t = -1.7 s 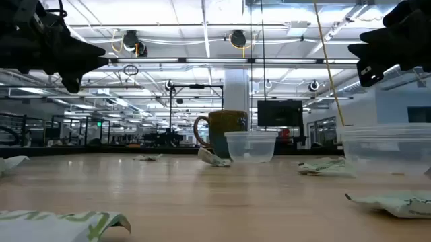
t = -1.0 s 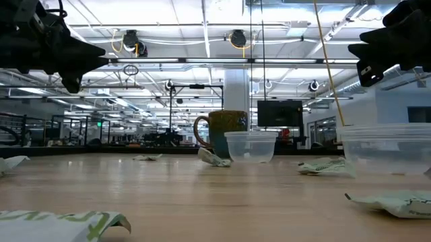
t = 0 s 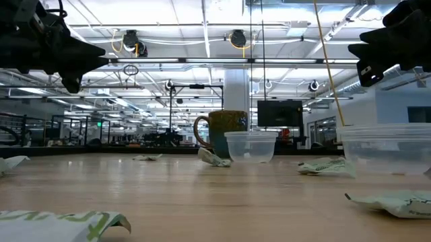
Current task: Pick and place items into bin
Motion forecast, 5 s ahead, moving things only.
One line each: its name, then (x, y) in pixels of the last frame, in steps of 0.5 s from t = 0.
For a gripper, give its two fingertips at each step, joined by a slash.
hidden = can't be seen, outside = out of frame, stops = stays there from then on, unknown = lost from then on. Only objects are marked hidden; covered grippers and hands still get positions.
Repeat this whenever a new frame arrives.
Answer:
robot's left gripper: (108, 61)/(105, 53) (108, 61)/(105, 53) (108, 61)/(105, 53) (108, 61)/(105, 53) (108, 61)/(105, 53) (108, 61)/(105, 53) (110, 64)/(109, 57) (110, 60)/(108, 51) (111, 66)/(111, 58) (111, 53)/(110, 45) (117, 67)/(117, 60)
robot's right gripper: (365, 50)/(355, 59) (365, 50)/(355, 58) (365, 50)/(355, 58) (365, 50)/(355, 58) (365, 50)/(355, 58) (365, 50)/(355, 58) (365, 50)/(355, 58) (364, 40)/(354, 50) (357, 39)/(349, 46) (324, 21)/(320, 26) outside/(354, 5)

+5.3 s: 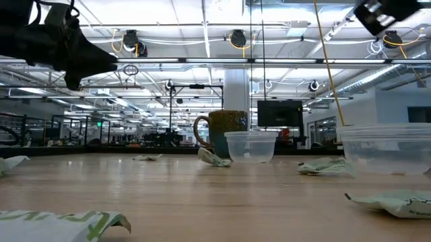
pale green wrapper: hidden hidden hidden hidden hidden hidden (362, 112) (364, 130) (368, 153) (369, 165) (369, 165)
robot's left gripper: (118, 68)/(118, 61) (117, 72)/(117, 65) (117, 73)/(117, 65) (117, 73)/(117, 66) (117, 73)/(117, 66) (117, 73)/(117, 66) (117, 73)/(117, 66) (117, 75)/(117, 68) (116, 77)/(116, 70) (119, 96)/(122, 88) (151, 79)/(154, 77)
robot's right gripper: outside/(393, 10) outside outside outside outside outside (360, 96)/(360, 96) (374, 140)/(374, 140) (373, 142)/(365, 140) (359, 93)/(350, 95) (315, 47)/(313, 47)

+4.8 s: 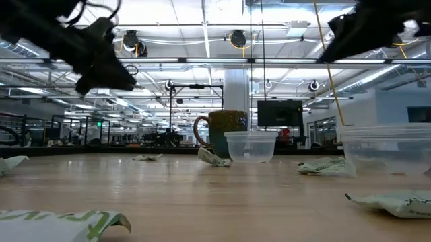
flat pale green wrapper: (147, 158) (147, 158) (153, 152) (180, 124) (208, 95) (235, 109) (251, 130) (250, 136) (250, 154) (250, 158) (250, 158)
robot's left gripper: (136, 88)/(139, 82) (150, 110)/(154, 109) (151, 151)/(151, 153) (154, 160)/(154, 162) (200, 109)/(200, 109) (254, 98)/(254, 98) (256, 126)/(256, 126) (251, 130)/(252, 130) (250, 126)/(253, 127) (216, 44)/(217, 39) (120, 53)/(114, 44)
robot's right gripper: (327, 59)/(322, 59) (313, 45)/(312, 45) (313, 45)/(313, 45) (314, 47)/(313, 47) (314, 47)/(313, 47) (309, 52)/(310, 52) (311, 54)/(311, 54) (311, 54)/(311, 54) (311, 54)/(311, 54) (311, 55)/(312, 55) (313, 57)/(312, 57)

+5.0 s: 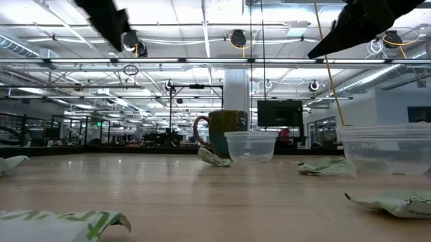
pale green wrapper: hidden hidden hidden hidden hidden (1, 162) (38, 153) (153, 118) (229, 111) (243, 137) (249, 155)
robot's left gripper: (120, 53)/(114, 44) outside (10, 148)/outside (2, 149)/outside (2, 160)/outside outside (58, 147)/(58, 147) (198, 61)/(198, 61) (246, 101)/(246, 101) (247, 122)/(247, 122) (245, 124)/(246, 125)
robot's right gripper: (313, 57)/(312, 57) (310, 68)/(309, 68) (306, 61)/(306, 62) (306, 62)/(306, 62) (306, 62)/(306, 62) stops

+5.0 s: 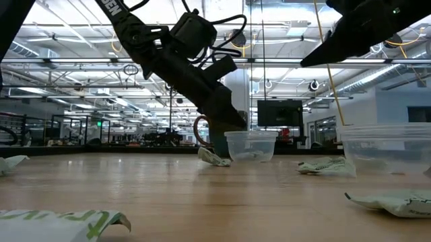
pale green wrapper: (369, 165) (369, 165) (369, 165) (369, 165) (378, 164) (392, 164) stops
printed green wrapper: (327, 167) (327, 167) (327, 167) (327, 167) (327, 167) (327, 168) (324, 150) (319, 104) (336, 101) (369, 125) (402, 149)
large clear plastic container: (393, 149) (393, 149) (393, 149) (393, 149) (399, 149) (410, 149) stops
robot's left gripper: (245, 124)/(246, 125) (250, 116)/(252, 117) (254, 102)/(257, 103) (228, 41)/(230, 39) (183, 39)/(181, 36) (178, 40)/(175, 37) (178, 41)/(176, 39) (178, 41)/(176, 39) (173, 46)/(171, 44) (174, 45)/(172, 43) (176, 43)/(174, 40)
robot's right gripper: (305, 63)/(304, 65) (300, 55)/(293, 63) (300, 59)/(292, 70) (320, 132)/(312, 137) (315, 136)/(309, 142) (331, 170)/(319, 171) (328, 171)/(322, 171) (309, 138)/(309, 138) (380, 90)/(380, 90) (411, 135)/(410, 135) (409, 138)/(408, 138)

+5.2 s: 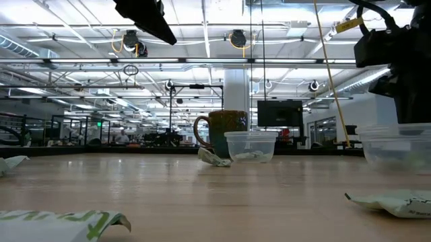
crumpled green wrapper: (213, 158) (213, 158) (213, 158) (213, 158) (214, 160) (220, 155) (236, 140) (250, 129) (251, 136) (251, 144) (252, 149)
robot's left gripper: (176, 43)/(174, 40) (176, 46)/(176, 43) (188, 116)/(186, 118) (201, 138)/(199, 141) (201, 154)/(198, 158) (210, 149)/(208, 152) (234, 108)/(234, 108) (244, 122)/(244, 122) (244, 121)/(245, 123) (225, 51)/(225, 51) (131, 47)/(124, 38)
robot's right gripper: (414, 138)/(410, 139) (418, 128)/(406, 131) (355, 87)/(350, 90) (325, 65)/(320, 67) (323, 64)/(319, 67) (323, 64)/(318, 66) (323, 63)/(318, 66) (321, 72)/(317, 74) (316, 66)/(311, 69) stops

